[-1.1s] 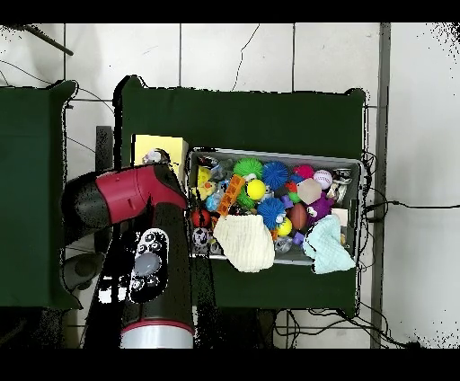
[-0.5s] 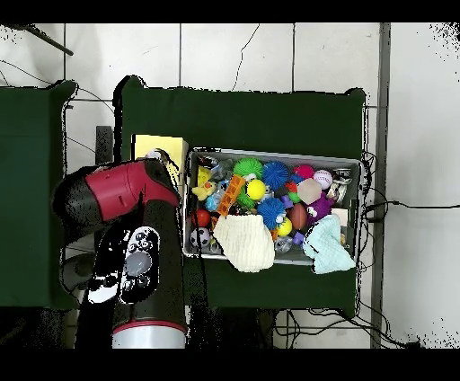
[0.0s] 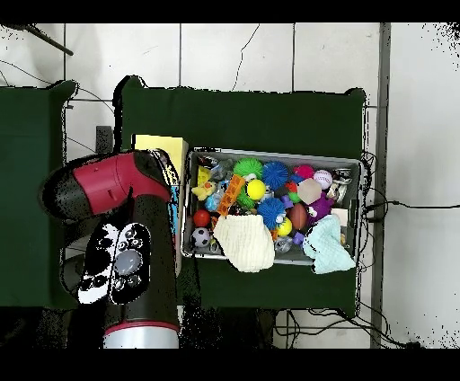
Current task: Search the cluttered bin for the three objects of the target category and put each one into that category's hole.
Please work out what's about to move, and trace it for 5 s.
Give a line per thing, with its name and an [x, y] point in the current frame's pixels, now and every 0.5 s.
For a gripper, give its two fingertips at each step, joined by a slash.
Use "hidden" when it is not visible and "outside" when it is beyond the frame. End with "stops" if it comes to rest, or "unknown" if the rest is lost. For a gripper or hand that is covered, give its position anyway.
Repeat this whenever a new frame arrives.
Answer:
gripper: [132, 158]/[132, 158] [131, 151]/[131, 151] [137, 148]/[137, 148] [147, 144]/[147, 144] [150, 143]/[150, 143] [147, 144]/[147, 144] [146, 148]/[146, 148] [151, 157]/[151, 157] stops

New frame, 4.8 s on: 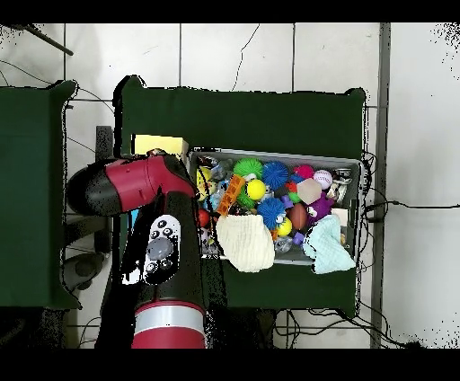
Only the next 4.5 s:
gripper: [150, 157]/[150, 157] [150, 156]/[150, 156] [150, 153]/[150, 153] [162, 150]/[162, 150] [170, 154]/[170, 154] [169, 154]/[169, 154] [163, 154]/[163, 154] [154, 167]/[154, 167] [151, 158]/[151, 158] [161, 135]/[161, 135]

